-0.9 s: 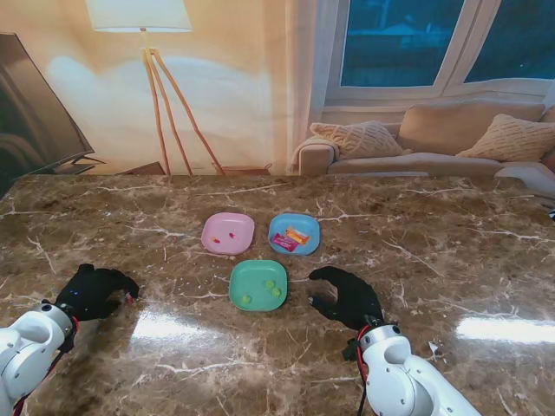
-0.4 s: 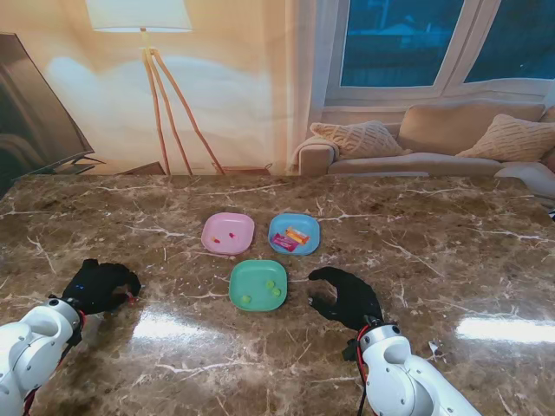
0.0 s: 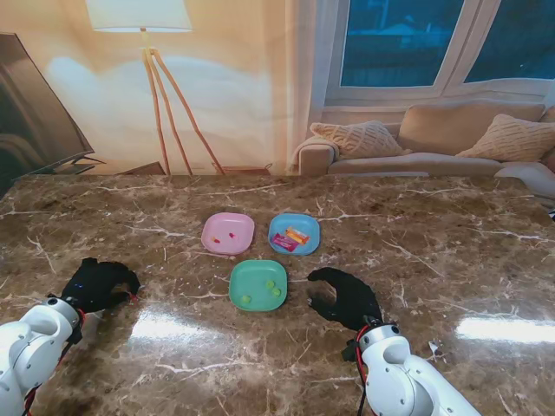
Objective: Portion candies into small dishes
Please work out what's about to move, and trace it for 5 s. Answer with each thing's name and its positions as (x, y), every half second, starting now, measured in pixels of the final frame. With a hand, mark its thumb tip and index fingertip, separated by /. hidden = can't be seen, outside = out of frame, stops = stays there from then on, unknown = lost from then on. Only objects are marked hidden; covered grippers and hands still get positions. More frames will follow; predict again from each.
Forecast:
small red and white candy: (133, 297) (133, 297) (134, 296) (137, 294) (140, 292) (148, 290) (156, 288) (174, 274) (206, 241) (219, 234) (223, 235)
left hand: (128, 296)/(134, 293) (129, 295)/(134, 292) (130, 294)/(135, 292) (134, 293)/(139, 290) (136, 292)/(142, 288) (144, 290)/(150, 286) (152, 287)/(157, 284) (169, 273)/(174, 269) (202, 240)/(207, 236) (216, 233)/(221, 230) (218, 230)/(224, 224)

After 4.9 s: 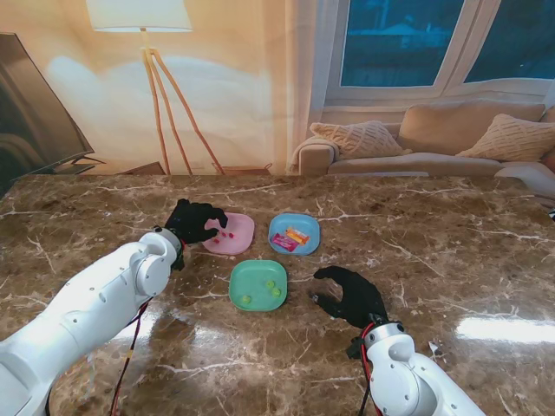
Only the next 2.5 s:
left hand: (218, 231)/(224, 226) (221, 226)/(227, 214) (226, 256)/(225, 235) (231, 286)/(224, 258) (235, 294)/(228, 266) (233, 296)/(226, 268)

